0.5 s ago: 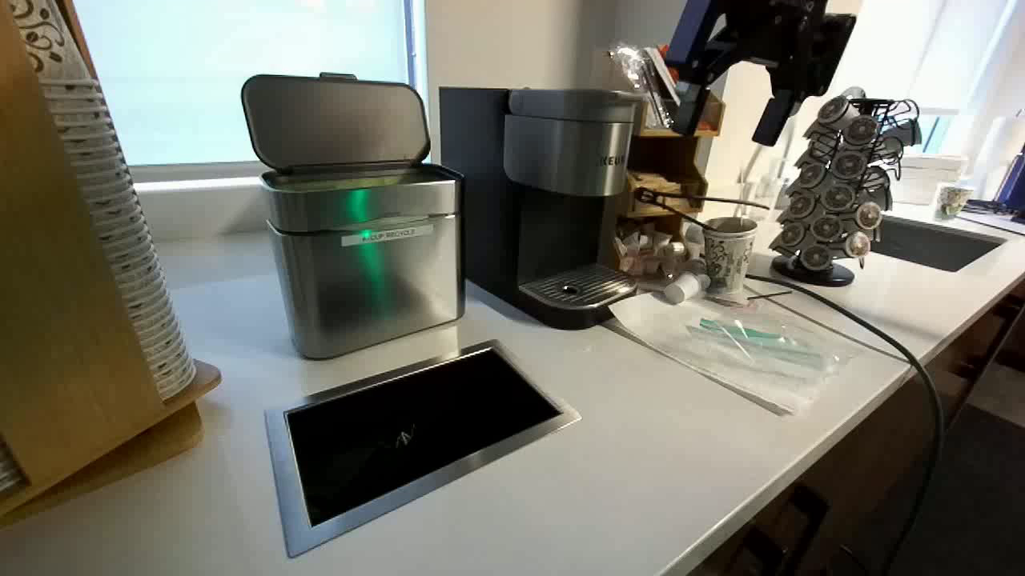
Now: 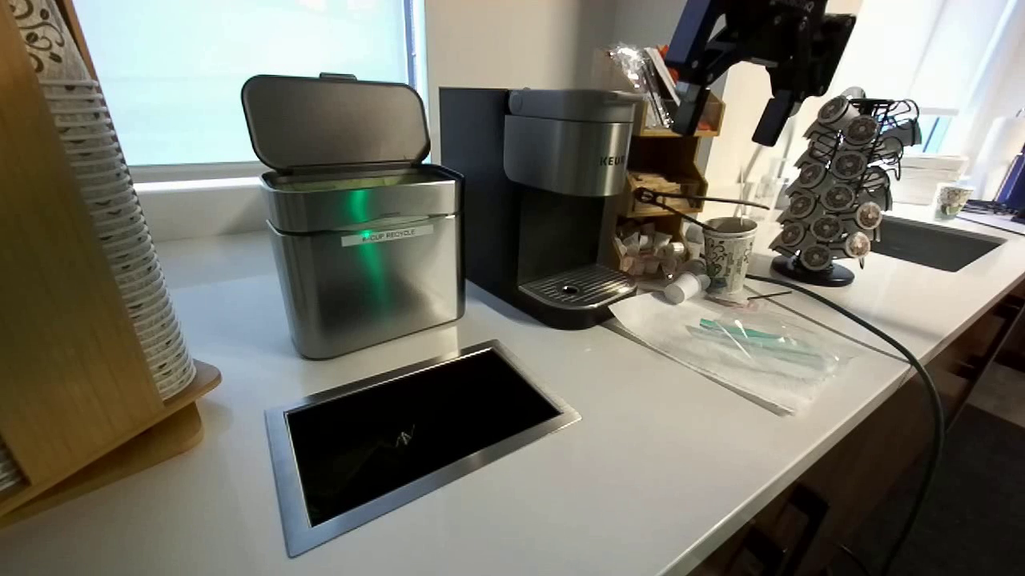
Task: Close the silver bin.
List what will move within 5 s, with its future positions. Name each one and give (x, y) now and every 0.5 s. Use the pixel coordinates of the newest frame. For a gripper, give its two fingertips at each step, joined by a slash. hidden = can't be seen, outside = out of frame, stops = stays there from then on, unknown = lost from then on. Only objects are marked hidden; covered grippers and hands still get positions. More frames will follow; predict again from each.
black robot gripper: (684, 131)/(764, 142) (719, 83)/(786, 99) (755, 36)/(811, 54) (791, 0)/(844, 11) outside outside outside outside outside outside outside

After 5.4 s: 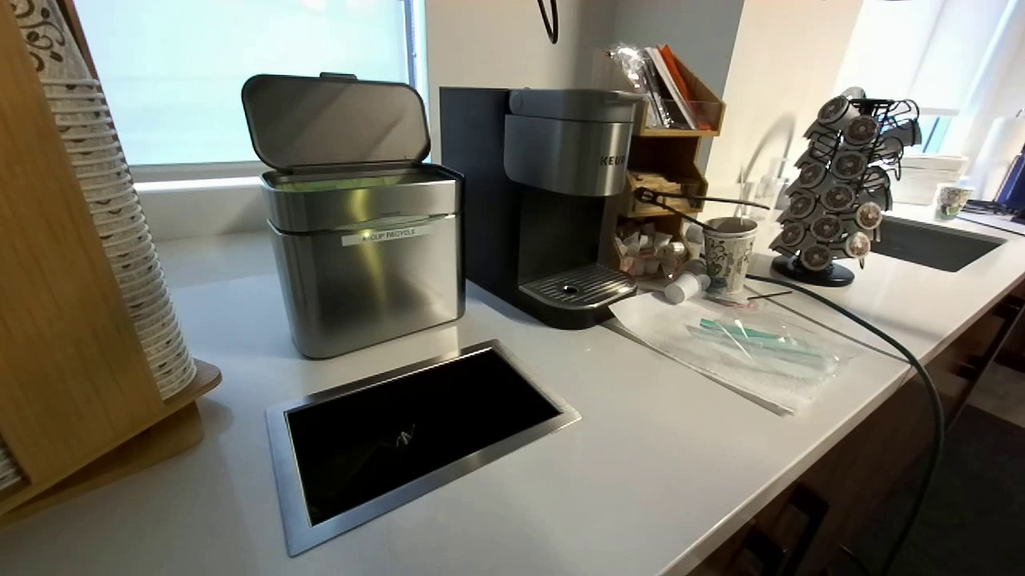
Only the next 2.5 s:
silver bin lid: (336, 123) (336, 123) (336, 123) (338, 128) (349, 152) (359, 174)
black robot gripper: outside outside outside (317, 64)/(391, 80) (316, 89)/(393, 107) (315, 112)/(394, 131)

